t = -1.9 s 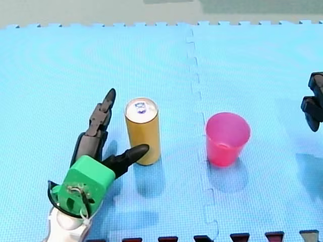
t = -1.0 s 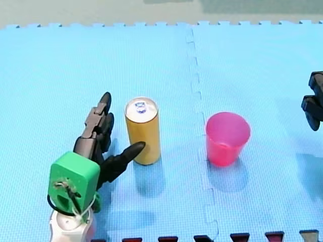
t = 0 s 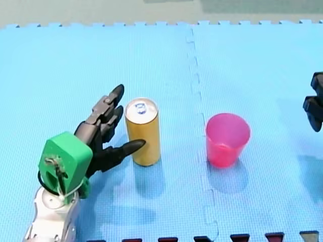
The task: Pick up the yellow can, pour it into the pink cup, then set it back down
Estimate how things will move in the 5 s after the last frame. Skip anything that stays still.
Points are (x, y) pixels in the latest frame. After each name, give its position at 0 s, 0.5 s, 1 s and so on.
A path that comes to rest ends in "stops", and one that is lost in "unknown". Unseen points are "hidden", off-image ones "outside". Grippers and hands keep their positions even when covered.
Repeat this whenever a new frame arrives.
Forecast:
yellow can: (143, 132) (143, 132) (144, 132) (147, 132) (152, 133) (153, 132) (151, 128) (146, 125) (149, 109) (150, 101) (152, 87)
robot's left hand: (133, 119) (136, 122) (147, 125) (155, 126) (161, 126) (163, 123) (161, 119) (155, 118) (160, 100) (162, 95) (163, 87)

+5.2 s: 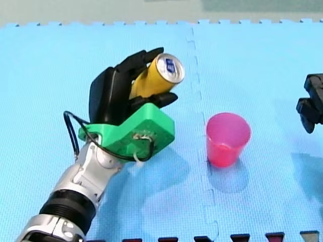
yellow can: (153, 82) (168, 76) (189, 81) (190, 86) (185, 87) (183, 88) (188, 82) (186, 81) (184, 80) (175, 78) (161, 75)
robot's left hand: (165, 81) (177, 77) (201, 84) (197, 89) (190, 89) (189, 88) (194, 87) (193, 86) (190, 86) (181, 85) (168, 73)

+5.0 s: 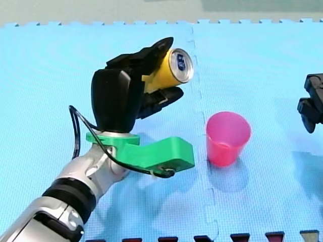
yellow can: (161, 75) (156, 87) (154, 100) (151, 111) (149, 116) (148, 118) (145, 128) (145, 135) (147, 137) (152, 139) (148, 133)
robot's left hand: (168, 73) (163, 83) (165, 94) (162, 106) (158, 108) (159, 110) (154, 119) (155, 125) (157, 128) (163, 134) (147, 127)
robot's right hand: (305, 111) (305, 112) (306, 112) (308, 112) (308, 112) (309, 111) (311, 111) (315, 110) stops

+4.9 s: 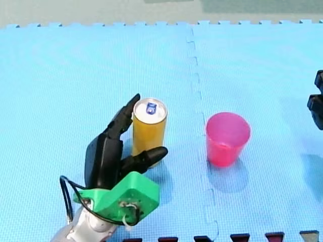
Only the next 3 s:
robot's left hand: (149, 128) (142, 123) (136, 117) (128, 114) (124, 120) (125, 124) (124, 123)

